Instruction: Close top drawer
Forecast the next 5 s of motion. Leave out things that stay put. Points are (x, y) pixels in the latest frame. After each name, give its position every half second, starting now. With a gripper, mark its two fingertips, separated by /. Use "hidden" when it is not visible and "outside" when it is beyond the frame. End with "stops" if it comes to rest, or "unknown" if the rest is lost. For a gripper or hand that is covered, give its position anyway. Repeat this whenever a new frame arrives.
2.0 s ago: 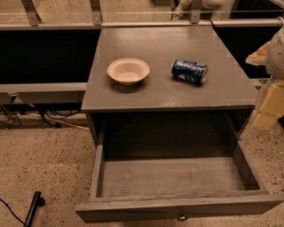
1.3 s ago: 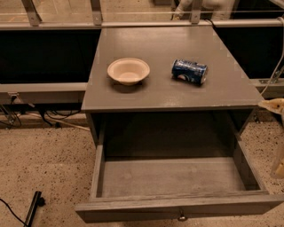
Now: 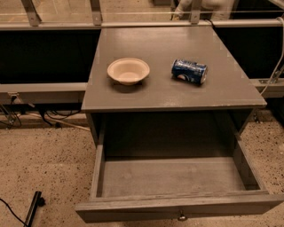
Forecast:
grey wooden top drawer: (176, 168) (176, 168) (176, 168) (176, 168) (176, 168) (176, 168) (175, 164) (174, 159) (173, 153) (171, 145) (170, 142)
robot gripper with yellow fingers: outside outside outside (271, 223)/(275, 225) (258, 225)/(262, 225) (233, 224)/(234, 225) (214, 216)/(214, 220) (206, 205)/(207, 210) (202, 196)/(203, 201) (196, 186)/(196, 190) (188, 174)/(188, 178)

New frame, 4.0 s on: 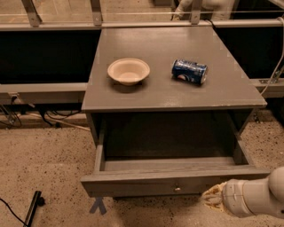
grey wooden top drawer: (173, 153) (171, 145) (170, 142) (170, 141) (170, 141) (169, 137) (169, 135) (169, 135) (168, 133) stops
robot gripper with yellow fingers: (202, 196)/(203, 201) (196, 186)/(196, 190) (188, 174)/(188, 178) (181, 165)/(182, 169) (179, 161)/(180, 165) (180, 156)/(180, 160) (181, 151)/(182, 156) (183, 148)/(183, 153) (182, 145)/(182, 149) (181, 143)/(181, 147) (181, 143)/(181, 147)

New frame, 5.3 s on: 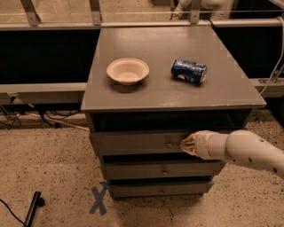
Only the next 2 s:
robot gripper with yellow fingers: (181, 143)/(181, 147) (181, 143)/(181, 147) (181, 143)/(181, 147) (186, 145)/(186, 149) (201, 152)/(201, 156)

